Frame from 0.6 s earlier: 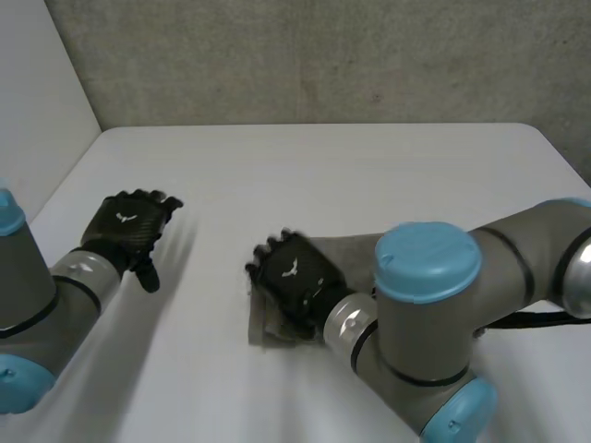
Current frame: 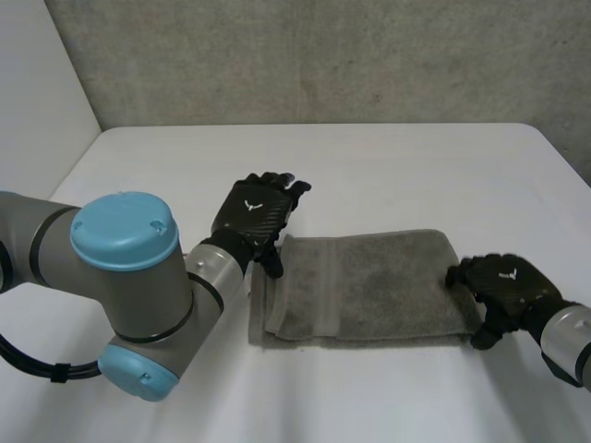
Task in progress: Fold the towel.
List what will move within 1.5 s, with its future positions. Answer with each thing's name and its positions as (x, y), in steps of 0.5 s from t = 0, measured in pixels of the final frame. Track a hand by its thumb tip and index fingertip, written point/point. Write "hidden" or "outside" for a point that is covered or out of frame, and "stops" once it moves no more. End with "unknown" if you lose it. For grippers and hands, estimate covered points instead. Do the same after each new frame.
gray towel: (361, 290) (337, 290) (303, 292) (303, 292)
left black robot hand: (276, 273)/(307, 187) (228, 279)/(253, 187) (225, 269)/(242, 174) (268, 261)/(281, 170)
right black robot hand: (477, 343)/(449, 281) (397, 314)/(374, 282) (312, 305)/(283, 253) (356, 290)/(330, 207)

